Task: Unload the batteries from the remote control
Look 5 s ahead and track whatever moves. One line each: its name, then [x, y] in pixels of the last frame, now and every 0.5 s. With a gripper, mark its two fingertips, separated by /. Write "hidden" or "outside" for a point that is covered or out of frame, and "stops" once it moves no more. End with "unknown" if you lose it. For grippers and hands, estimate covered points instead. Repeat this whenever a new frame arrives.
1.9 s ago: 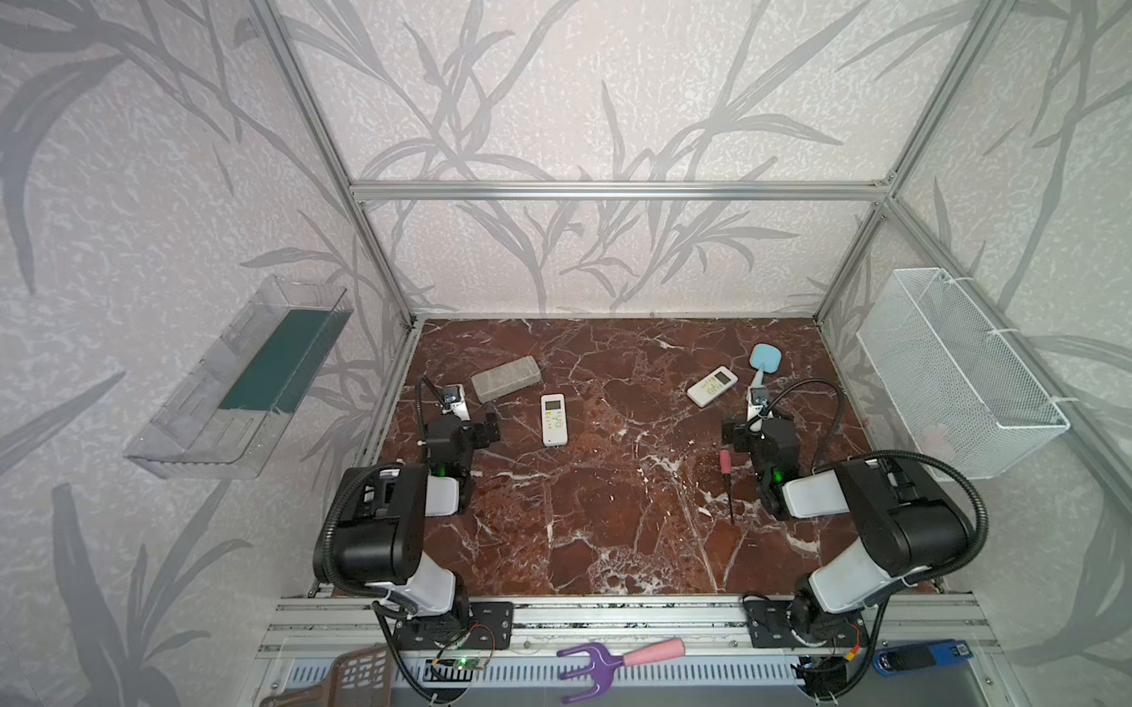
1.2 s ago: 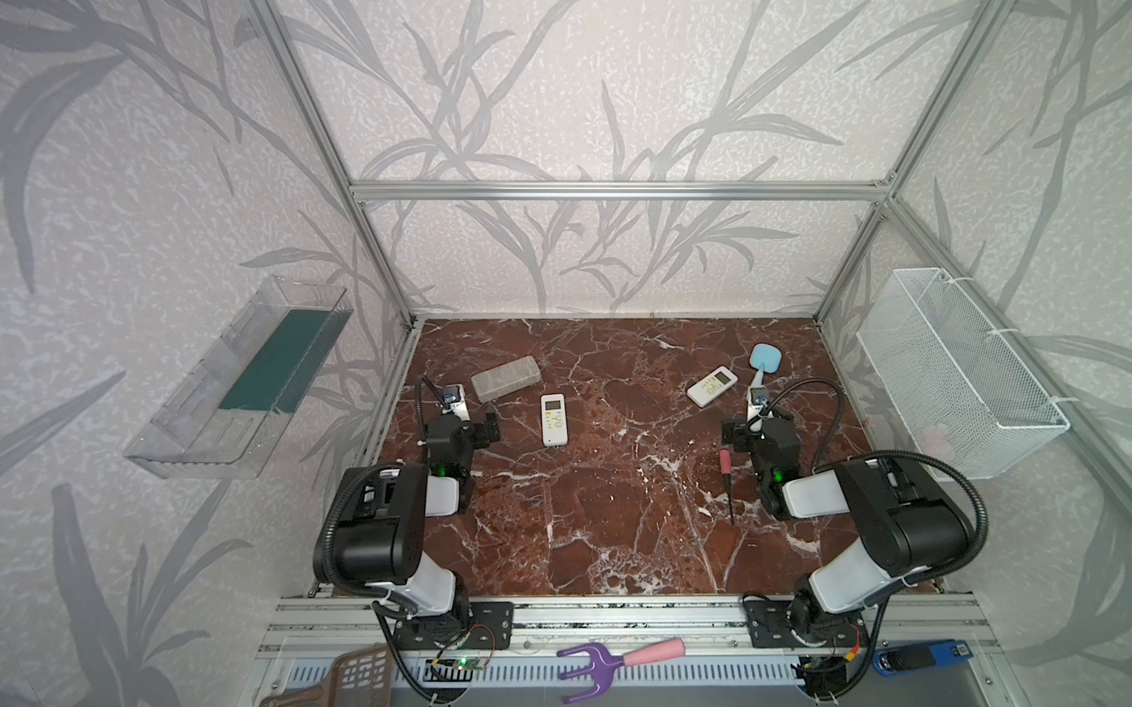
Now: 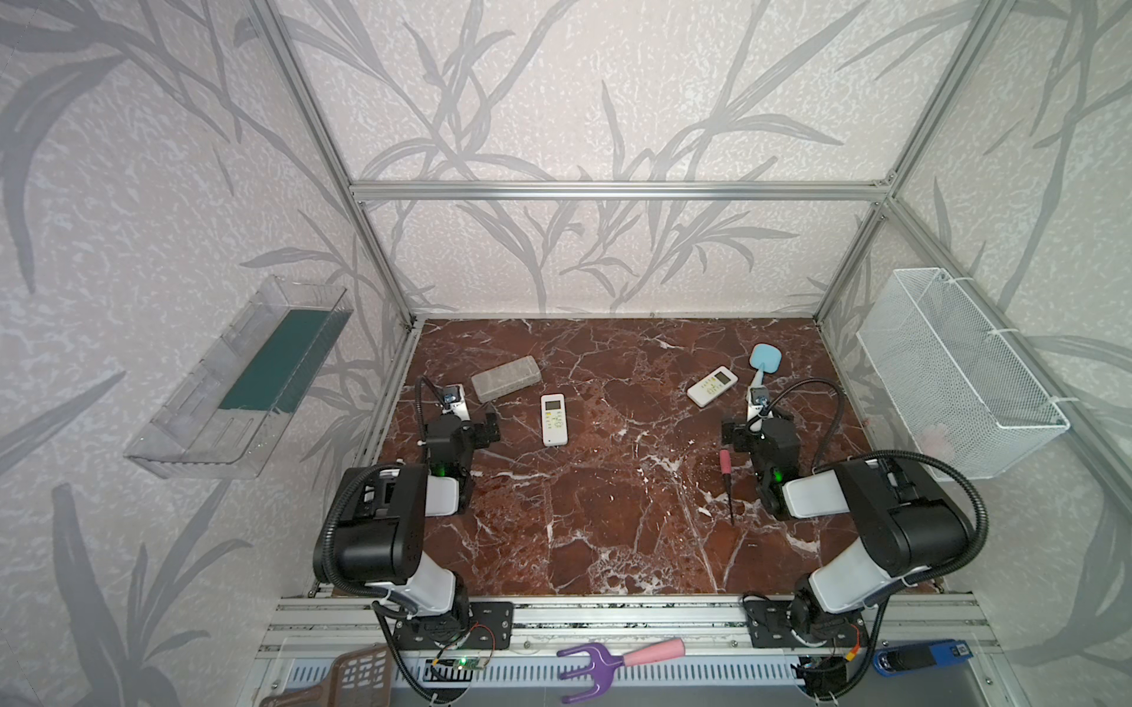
robot's left gripper: [451, 409]/[492, 406] [440, 395]/[484, 390] [483, 380]/[524, 369] [534, 419]/[568, 411] [545, 425]/[572, 419] [551, 423]/[570, 419] [562, 421]/[580, 412] [571, 425]/[588, 414] [569, 431]/[584, 418] [571, 430]/[586, 418] [557, 426]/[589, 407]
robot's right gripper: [729, 411]/[773, 408] [734, 408]/[779, 406] [707, 395]/[752, 393] [634, 459]/[670, 452] [629, 465]/[663, 460] [622, 463]/[656, 460] [595, 452]/[622, 453] [579, 436]/[598, 438] [572, 437]/[583, 437] stops

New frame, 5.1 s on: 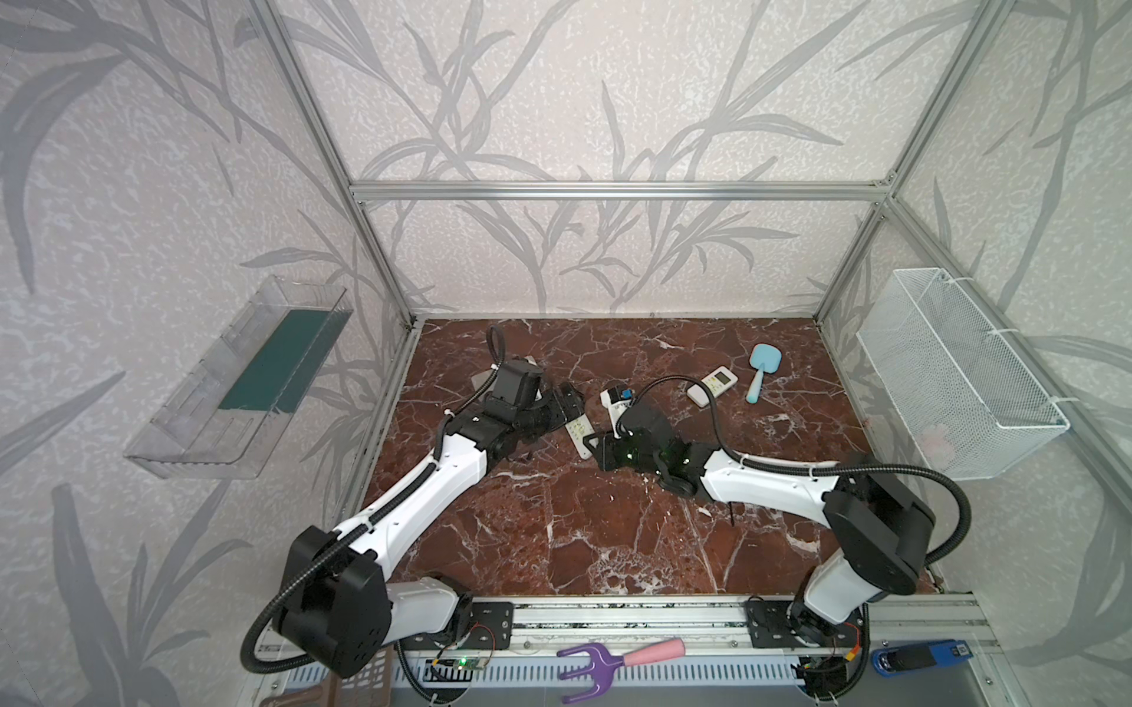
white remote control: [577, 428] [580, 426] [564, 439] [561, 440] [555, 419] [551, 393] [552, 383] [552, 382] [550, 384] [550, 393] [553, 407]
small white battery cover: hidden hidden hidden hidden hidden [572, 408] [574, 399] [573, 398] [574, 398] [595, 396] [626, 393]
robot's left gripper: [553, 417]/[586, 398] [534, 413]/[558, 391] [544, 431]/[555, 413] [545, 423]/[547, 419] [542, 400]/[545, 396] [542, 380]/[544, 380] [543, 369]/[544, 369] [546, 371]/[548, 370] [541, 372]/[544, 372] [543, 377]/[545, 376] [548, 389]/[551, 388]
robot's right gripper: [584, 440]/[590, 439] [597, 446]/[603, 440] [575, 449]/[578, 443] [564, 454]/[572, 440] [566, 453]/[594, 427] [597, 414]/[622, 408] [577, 395]/[595, 397] [570, 393]/[581, 397] [573, 395]/[578, 397] [573, 392]/[574, 393] [615, 393]/[617, 393]

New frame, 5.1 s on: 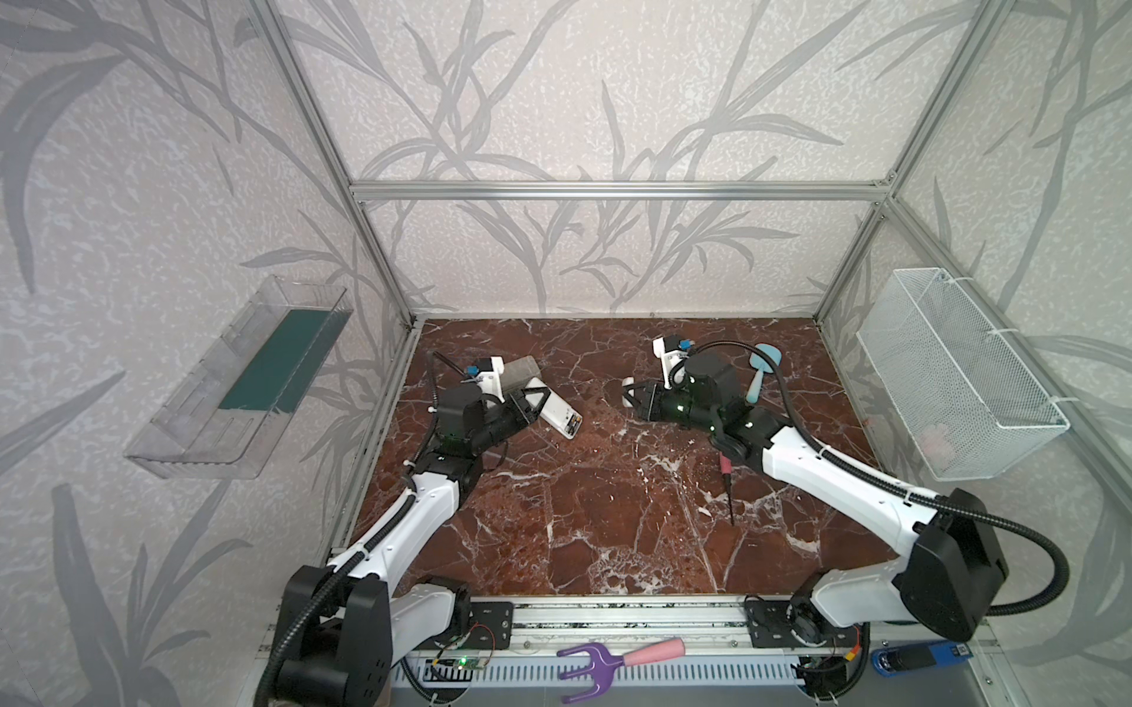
white remote control: [554, 408] [550, 428] [552, 443] [560, 455] [572, 456] [582, 450] [585, 447] [585, 447] [585, 447] hidden hidden
red-handled screwdriver: [727, 481] [727, 481] [727, 481] [727, 481] [727, 481] [727, 481] [727, 481] [726, 481] [706, 460] [675, 432] [646, 410]
robot's left gripper: [549, 394]/[551, 393] [546, 411]/[550, 409] [547, 426]/[551, 424] [554, 437]/[557, 435] [580, 437]/[582, 434] [575, 435]/[586, 425] [554, 420]/[571, 413] [550, 419]/[568, 414] [563, 421]/[577, 422] [611, 426]/[625, 437] [634, 438]/[651, 450]
robot's right gripper: [623, 390]/[625, 390] [619, 388]/[621, 388] [622, 404]/[635, 399] [628, 416]/[643, 410] [651, 444]/[666, 441] [710, 447]/[733, 450] [708, 461]/[731, 464] [714, 472]/[733, 474] [706, 461]/[714, 463] [663, 413]/[671, 414] [641, 402]/[648, 403]

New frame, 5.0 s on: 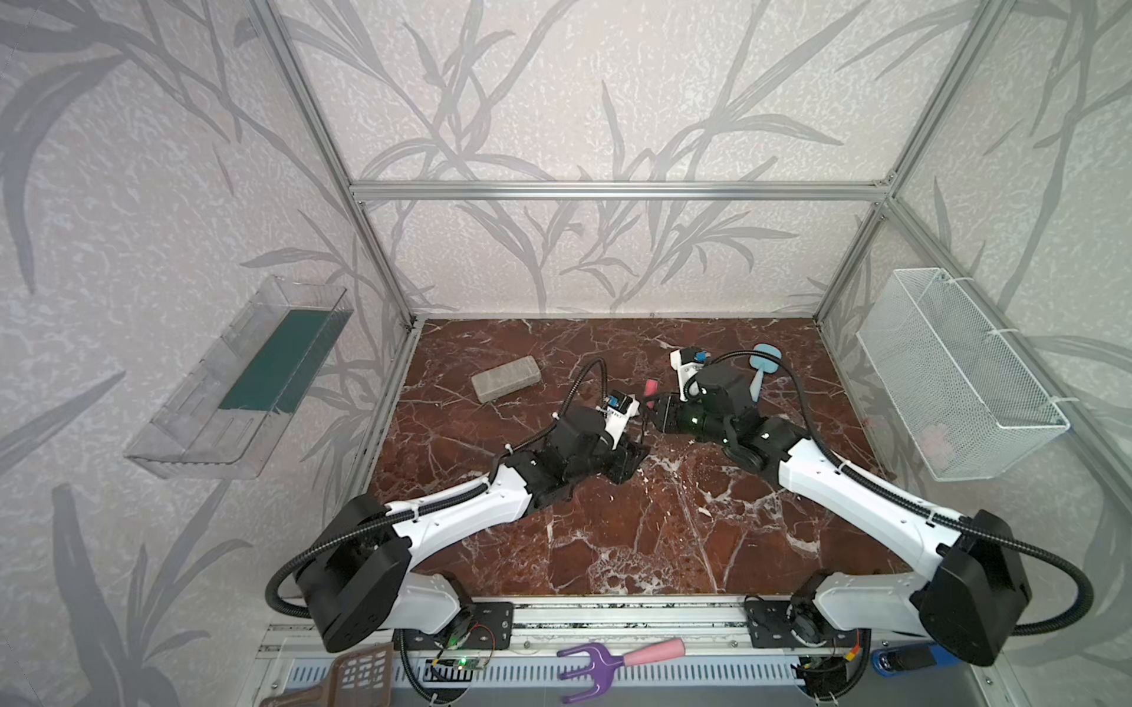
red-handled screwdriver: [646, 410] [640, 402] [638, 394] [643, 401] [643, 407] [640, 405] [637, 407] [634, 411] [632, 415] [627, 421] [621, 428]
robot's left gripper: [634, 438]/[651, 450] [645, 440]/[645, 440] [641, 434]/[641, 435] [630, 425]/[639, 436] [623, 427]/[638, 443] [639, 434]/[640, 435] [628, 433]/[628, 433] [622, 434]/[623, 434] [591, 423]/[612, 440] [554, 444]/[578, 444] [558, 461]/[576, 454]
robot's right gripper: [641, 402]/[648, 403] [633, 399]/[649, 398] [633, 390]/[642, 381] [622, 391]/[628, 389] [636, 387]/[644, 387] [630, 389]/[638, 388] [621, 385]/[639, 385] [616, 396]/[622, 397] [620, 406]/[627, 405] [613, 417]/[620, 412] [606, 423]/[614, 418]

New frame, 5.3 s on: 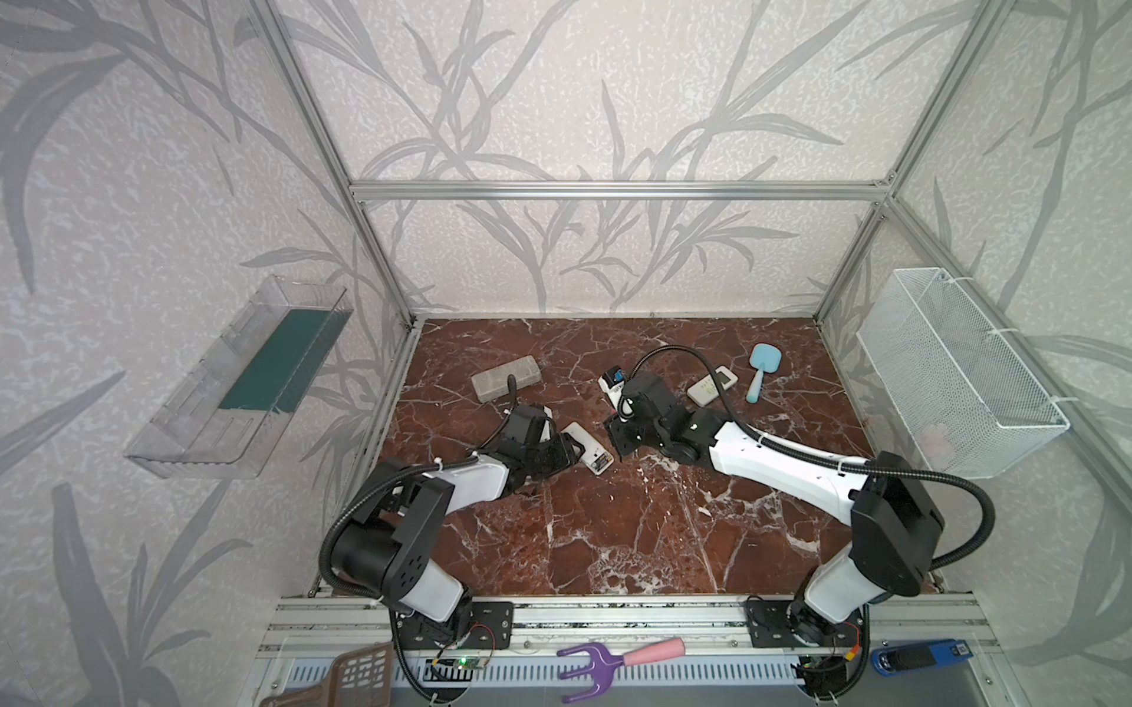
robot's left gripper: [571, 456]/[586, 449] [582, 443]/[592, 437] [580, 449]/[590, 442] [578, 453]/[589, 445] [593, 467]/[604, 460] [591, 464]/[602, 456] [587, 456]/[596, 450] [590, 447]/[597, 441] [591, 448]/[599, 441] [590, 459]/[599, 451] [599, 462]/[605, 456]

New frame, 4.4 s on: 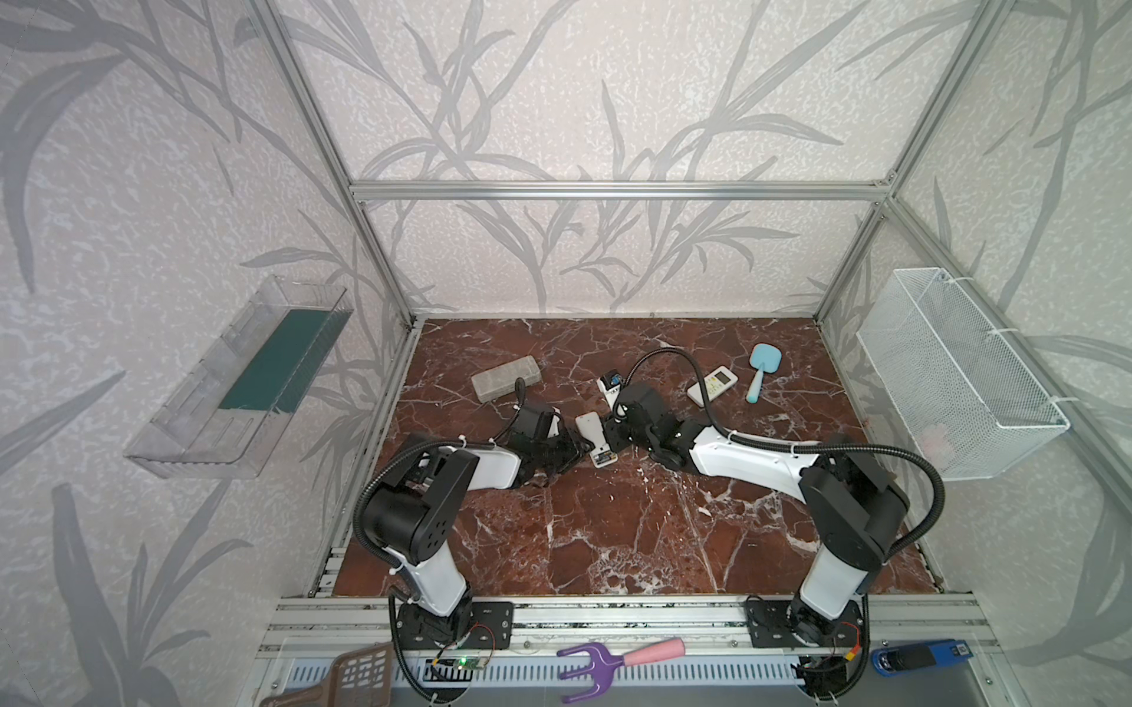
red-handled screwdriver: [615, 430] [618, 430] [623, 428] [627, 426] [630, 424] [630, 424] [630, 424] [619, 426] [623, 426] [639, 440] [644, 467]
robot's right gripper: [602, 418]/[609, 414] [605, 417]/[613, 414] [609, 413]/[617, 412] [619, 409]/[626, 410] [626, 407]/[633, 410] [630, 407]/[636, 411] [630, 404]/[635, 408] [614, 412]/[619, 415] [619, 412]/[625, 416] [632, 425]/[639, 424] [639, 464]/[647, 461]

